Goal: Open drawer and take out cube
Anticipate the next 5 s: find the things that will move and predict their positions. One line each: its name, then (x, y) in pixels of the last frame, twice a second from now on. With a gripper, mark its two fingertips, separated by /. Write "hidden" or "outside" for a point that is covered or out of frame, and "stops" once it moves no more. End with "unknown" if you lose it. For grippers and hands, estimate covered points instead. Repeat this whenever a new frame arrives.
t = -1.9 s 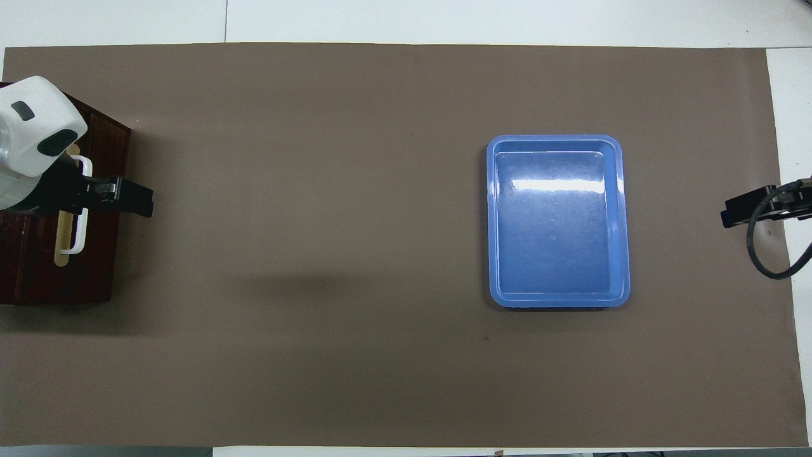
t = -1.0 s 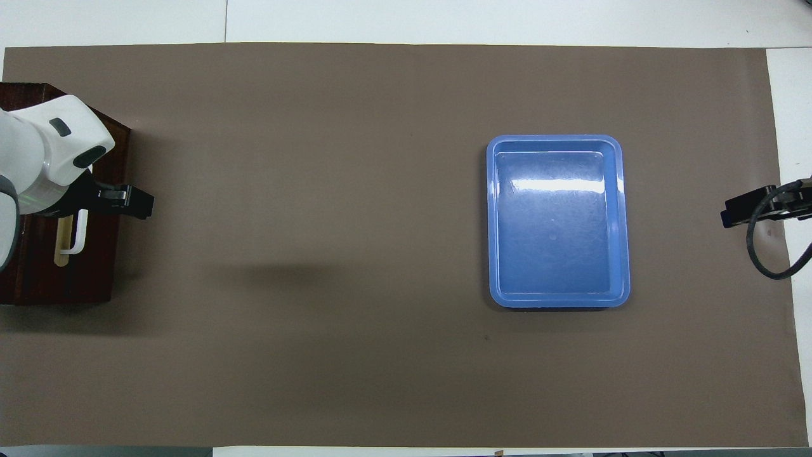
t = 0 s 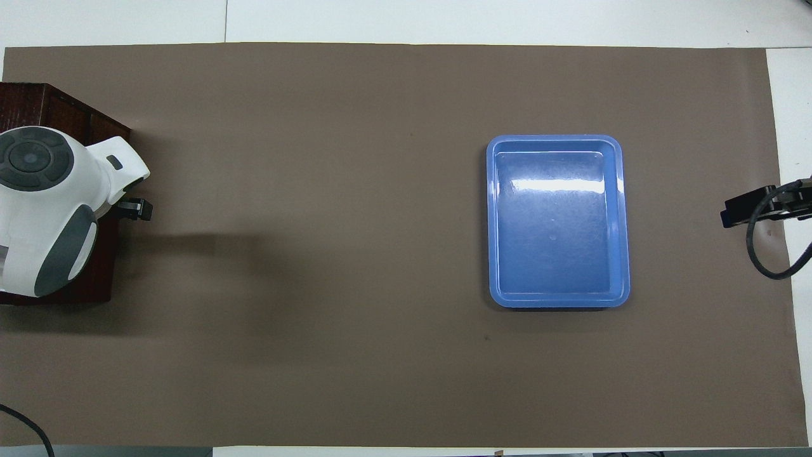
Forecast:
wooden drawer with white handle: (23, 198) (23, 198) (23, 198) (46, 198) (84, 198) (95, 198) stops
robot's left gripper: (132, 212)/(73, 205) (136, 214)/(78, 205) (138, 213)/(80, 204) (163, 211)/(108, 199) (212, 212)/(159, 197) (218, 212)/(165, 197) (217, 187)/(158, 185) (146, 152)/(102, 194) (71, 161)/(53, 216) (73, 191)/(69, 245) (90, 192)/(91, 245)
robot's right gripper: (798, 211)/(728, 218) (798, 211)/(728, 218) (798, 211)/(728, 218) (798, 211)/(728, 218) (798, 211)/(728, 218) (798, 211)/(728, 218) (798, 211)/(728, 218) (798, 211)/(728, 218) (798, 211)/(728, 218) (798, 211)/(728, 218) outside/(746, 222)

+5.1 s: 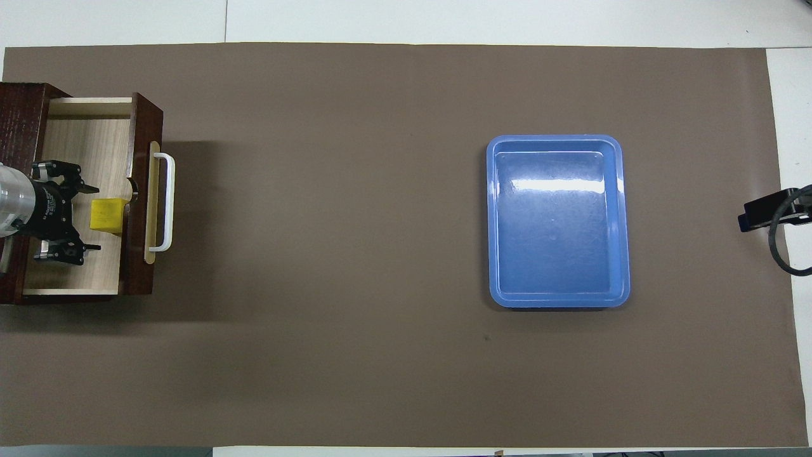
yellow cube: (108, 215) (108, 215) (107, 213) (126, 189) (216, 181) (299, 198) (327, 208) stops
robot's left gripper: (91, 191)/(93, 243) (102, 196)/(104, 241) (104, 202)/(106, 232) (82, 167)/(84, 201) (210, 160)/(211, 196) (290, 182)/(293, 215) (316, 193)/(320, 224) stops
robot's right gripper: outside/(746, 223) (811, 218)/(742, 223) (779, 230)/(712, 220) (705, 248)/(654, 210) (578, 235)/(548, 182) (459, 242)/(445, 189) (385, 237)/(380, 187) (349, 239)/(347, 188) (333, 245)/(329, 194) (333, 240)/(329, 196) (332, 227)/(329, 196)

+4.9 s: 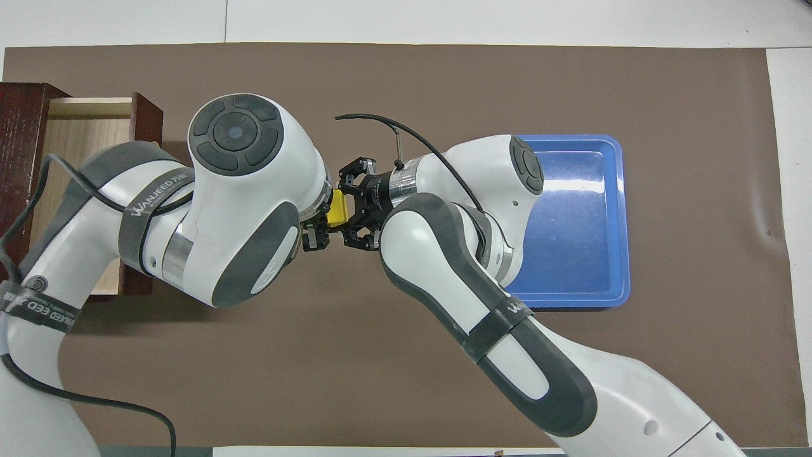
wooden drawer with white handle: (95, 198) (95, 198) (95, 198) (95, 198) (95, 198) (95, 198) (88, 198) (53, 198) (31, 198) (24, 198) (23, 198)
yellow cube: (332, 207) (333, 202) (336, 195) (391, 167) (475, 154) (533, 159) (532, 179) (528, 189) stops
robot's left gripper: (319, 193)/(322, 224) (320, 187)/(324, 218) (316, 176)/(321, 226) (284, 166)/(291, 220) (234, 165)/(237, 217) (181, 173)/(177, 224) (151, 180)/(143, 230) (103, 177)/(91, 227) (78, 175)/(64, 225) (70, 175)/(55, 225) (69, 175)/(54, 225)
robot's right gripper: (331, 227)/(329, 197) (333, 221)/(331, 190) (335, 216)/(333, 185) (371, 194)/(371, 164) (494, 164)/(493, 135) (523, 181)/(521, 155) (525, 196)/(524, 171) (522, 205)/(521, 180) (517, 207)/(515, 181) (516, 213)/(513, 175) (518, 201)/(513, 157)

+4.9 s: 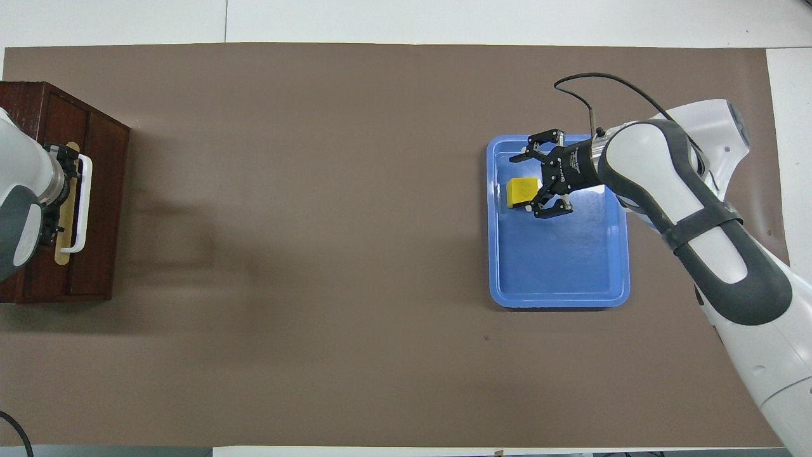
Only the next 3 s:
robot's left gripper: (69, 175)/(54, 225) (107, 151)/(93, 204) (141, 152)/(105, 207) (147, 202)/(81, 232) (63, 221)/outside (122, 216)/(50, 227) (135, 202)/(64, 210)
robot's right gripper: (513, 204)/(510, 163) (566, 189)/(553, 134) (665, 182)/(617, 142) (769, 194)/(696, 192) (806, 242)/(732, 244) (811, 213)/(737, 215) (808, 212)/(734, 215)

